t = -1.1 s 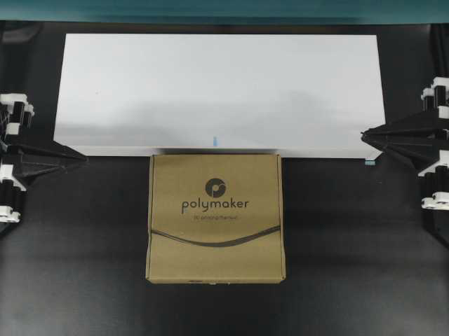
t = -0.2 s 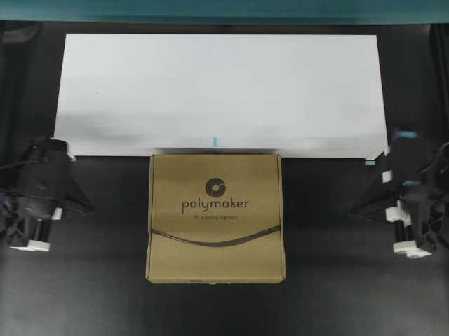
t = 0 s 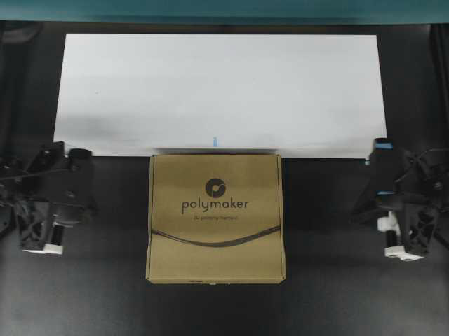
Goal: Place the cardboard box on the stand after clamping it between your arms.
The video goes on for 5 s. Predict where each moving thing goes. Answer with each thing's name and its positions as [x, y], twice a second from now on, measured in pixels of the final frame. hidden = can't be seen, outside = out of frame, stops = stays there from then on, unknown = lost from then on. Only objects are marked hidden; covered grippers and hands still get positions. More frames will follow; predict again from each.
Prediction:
brown cardboard box: [216, 219] [216, 219] [216, 219] [217, 221] [214, 223] [216, 214] [217, 192] [218, 164] [216, 128] [217, 96] [219, 84]
robot's left gripper: [99, 208] [122, 217] [148, 224] [159, 228] [159, 228] [152, 217] [150, 188] [158, 161] [163, 123] [162, 85] [169, 70]
robot's right gripper: [355, 219] [331, 222] [289, 224] [277, 228] [274, 233] [285, 227] [289, 202] [281, 175] [276, 141] [270, 110] [276, 95]

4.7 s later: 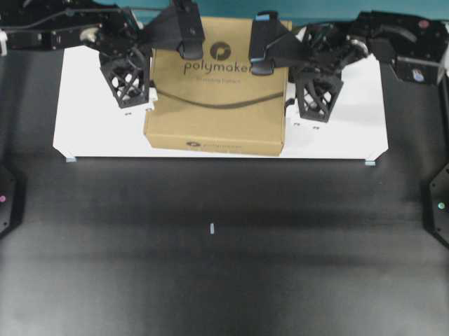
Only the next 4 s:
robot's left gripper: [165, 73] [169, 68] [148, 87] [114, 73] [81, 100] [48, 145] [38, 144] [30, 141] [25, 141]
robot's right gripper: [272, 98] [279, 92] [290, 82] [319, 84] [341, 113] [389, 144] [419, 145] stops

